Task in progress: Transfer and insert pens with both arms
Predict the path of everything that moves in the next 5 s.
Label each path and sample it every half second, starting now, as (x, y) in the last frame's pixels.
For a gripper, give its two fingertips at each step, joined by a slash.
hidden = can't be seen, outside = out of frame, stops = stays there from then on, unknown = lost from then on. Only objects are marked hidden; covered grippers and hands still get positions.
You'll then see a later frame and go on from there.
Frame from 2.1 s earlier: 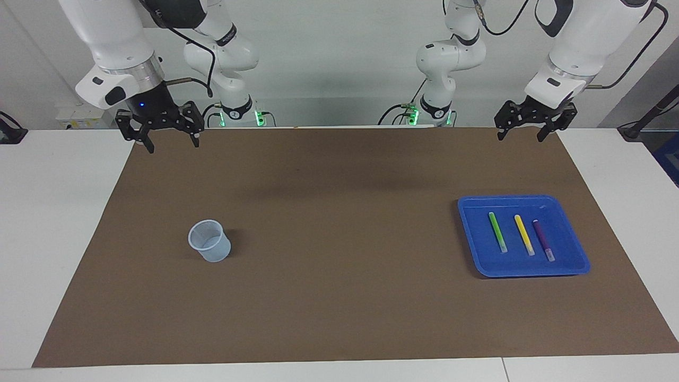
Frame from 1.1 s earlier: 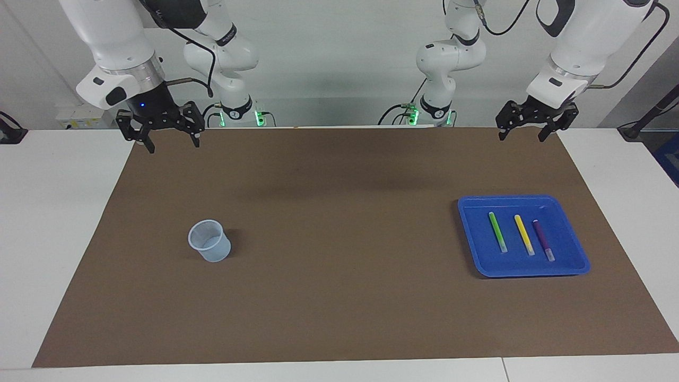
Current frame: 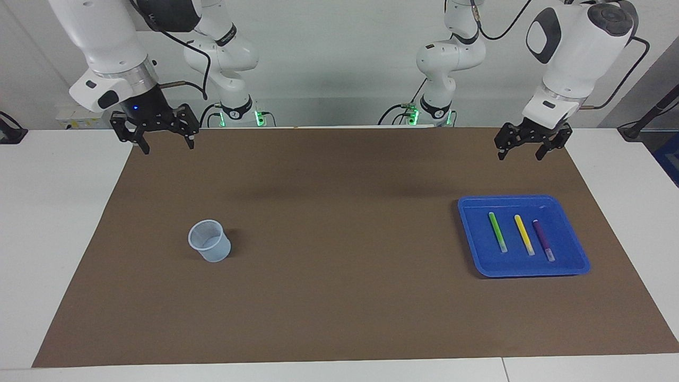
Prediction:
robot's left gripper: (502, 158)/(537, 157) (493, 174)/(527, 174) (489, 190)/(522, 190) (489, 207)/(520, 206) (494, 225)/(522, 223) (495, 234)/(521, 232) (496, 235)/(519, 233) (494, 238)/(515, 236) (494, 239)/(513, 237) stops
robot's right gripper: (149, 151)/(191, 146) (147, 151)/(188, 147) (147, 151)/(188, 147) (147, 151)/(188, 147) (156, 152)/(197, 147) (161, 152)/(201, 146) (164, 152)/(204, 145) (170, 156)/(210, 148) (173, 157)/(213, 150) (183, 156)/(221, 148) (184, 156)/(222, 148)

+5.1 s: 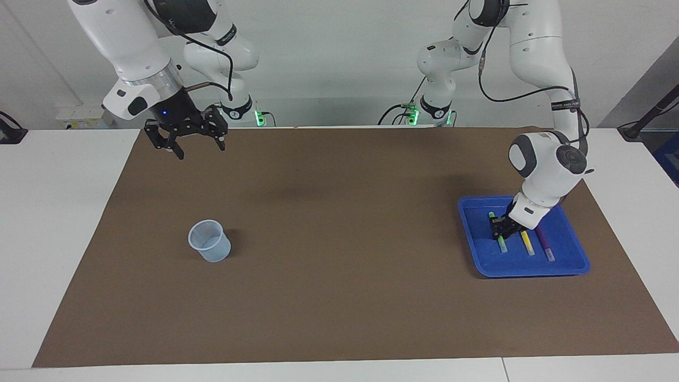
green pen: (498, 232) (499, 232) (499, 228) (491, 222) (462, 209) (420, 197) (383, 189) (350, 187) (339, 186) stops
robot's left gripper: (494, 238)/(505, 238) (497, 238)/(502, 238) (499, 234)/(504, 233) (494, 231)/(499, 230) (466, 217)/(469, 215) (418, 204)/(421, 201) (388, 197)/(389, 193) (348, 195)/(349, 190) (343, 193)/(343, 188) (338, 191)/(337, 185) (336, 190)/(336, 185)
robot's right gripper: (184, 156)/(222, 148) (184, 156)/(222, 149) (190, 158)/(227, 152) (200, 158)/(236, 153) (206, 157)/(241, 153) (243, 159)/(272, 158) (277, 167)/(301, 169) (299, 170)/(323, 172) (301, 172)/(324, 174) (303, 176)/(326, 179) (315, 174)/(335, 176)

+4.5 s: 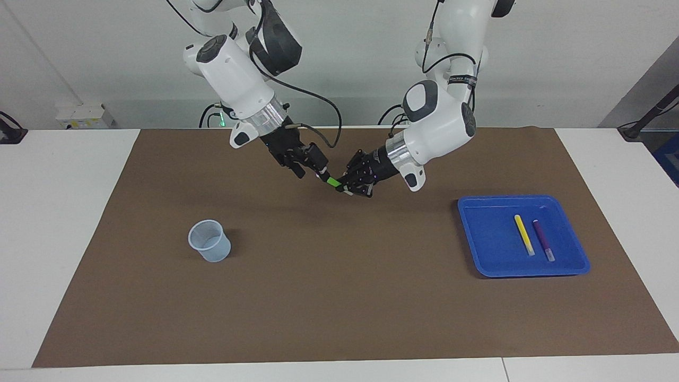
green pen: (336, 185) (334, 184) (334, 184) (334, 184) (335, 184) (335, 184) (322, 189) (298, 196) (251, 201) (201, 211) (202, 224)
robot's left gripper: (338, 191)/(337, 185) (336, 190)/(336, 185) (336, 190)/(336, 185) (336, 190)/(336, 185) (338, 191)/(337, 185) (338, 191)/(337, 185) (340, 197)/(337, 174) (350, 198)/(347, 170) (356, 197)/(360, 172) (366, 191)/(378, 171) (399, 198)/(420, 183)
robot's right gripper: (304, 176)/(326, 179) (315, 174)/(335, 176) (317, 175)/(334, 177) (318, 177)/(331, 178) (322, 179)/(326, 179) (322, 179)/(326, 179) (315, 182)/(320, 182) (280, 193)/(286, 191) (227, 195)/(234, 193) (194, 206)/(201, 203) (198, 219)/(205, 216)

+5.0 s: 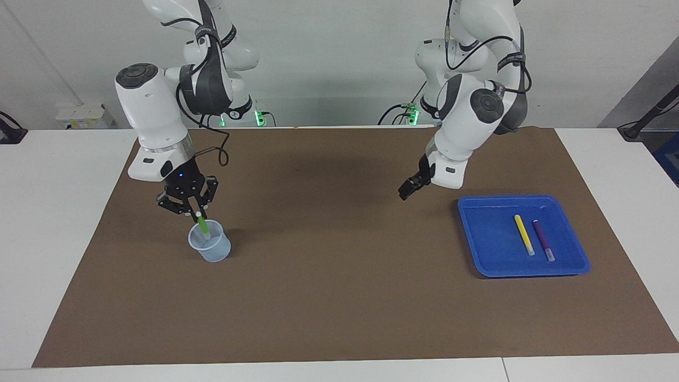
green pen: (203, 225) (201, 231) (211, 237) (210, 243) stops
yellow pen: (524, 235) (524, 235) (524, 235) (524, 235) (524, 235) (524, 235) (524, 235) (524, 235) (523, 233) (521, 231) (513, 226)
robot's left gripper: (403, 198)/(424, 184) (446, 204)/(469, 196) (471, 207)/(497, 203) (489, 218)/(516, 214) (509, 236)/(536, 233) (517, 243)/(544, 243) (514, 242)/(539, 244) (511, 241)/(533, 242) (521, 242)/(527, 242) (521, 237)/(526, 238) (513, 234)/(518, 234)
robot's right gripper: (197, 220)/(204, 217) (193, 225)/(200, 222) (187, 226)/(208, 218) (179, 220)/(215, 209) (185, 206)/(222, 195) (190, 190)/(228, 180) (238, 176)/(272, 168) (267, 166)/(298, 162) (292, 157)/(318, 157) (296, 156)/(322, 157) (298, 155)/(323, 157)

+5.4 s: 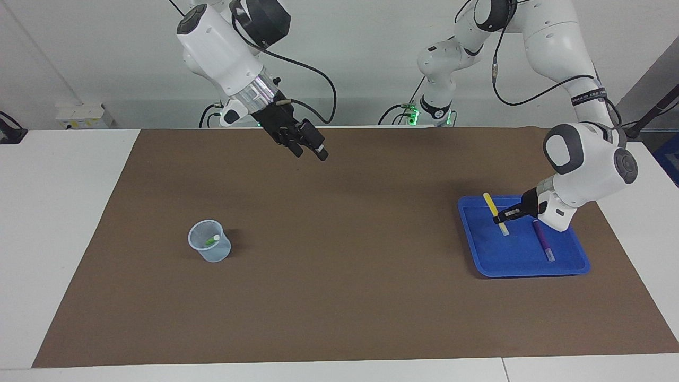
yellow pen: (496, 214) (475, 206) (425, 191) (386, 183) (361, 175) (349, 169) (348, 168) (349, 168) (349, 169) (350, 169) (344, 174)
robot's left gripper: (496, 222)/(500, 221) (463, 210)/(466, 207) (418, 198)/(420, 194) (386, 192)/(387, 187) (360, 185)/(361, 180) (353, 177)/(354, 172) (351, 176)/(352, 171) (353, 178)/(354, 173) (353, 178)/(354, 173) (353, 183)/(355, 167) (361, 188)/(366, 162)
robot's right gripper: (301, 155)/(324, 158) (302, 155)/(324, 159) (309, 152)/(332, 156) (325, 151)/(348, 154) (333, 154)/(355, 157) (333, 160)/(353, 163) (339, 162)/(351, 164) (342, 165)/(346, 166) (342, 165)/(346, 166) (343, 165)/(347, 165) (321, 171)/(326, 171)

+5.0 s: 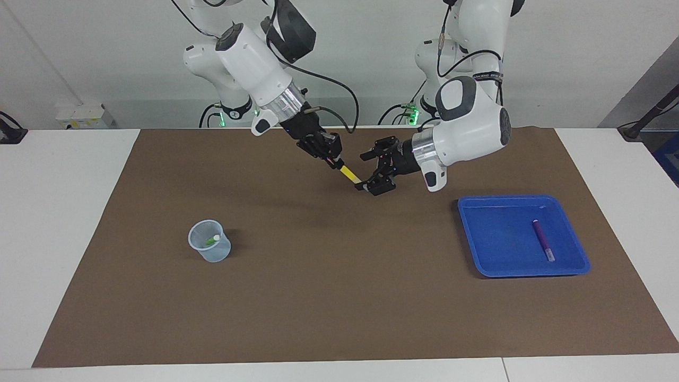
yellow pen: (348, 173) (292, 186) (236, 199) (207, 210) (194, 221) (196, 227) (204, 237) stops
robot's left gripper: (361, 188)/(365, 161) (371, 192)/(378, 166) (384, 190)/(399, 170) (405, 192)/(428, 178) (432, 195)/(458, 187) (471, 205)/(498, 200) (503, 214)/(529, 210) (528, 227)/(556, 225) (535, 240)/(562, 238) (539, 245)/(566, 244) (539, 248)/(564, 248)
robot's right gripper: (324, 170)/(329, 170) (276, 183)/(283, 181) (213, 199)/(220, 196) (188, 211)/(195, 208) (189, 218)/(196, 215) (183, 221)/(204, 212) (176, 220)/(211, 206) (187, 209)/(223, 194) (207, 192)/(242, 180) (243, 180)/(275, 172) (268, 170)/(296, 167)

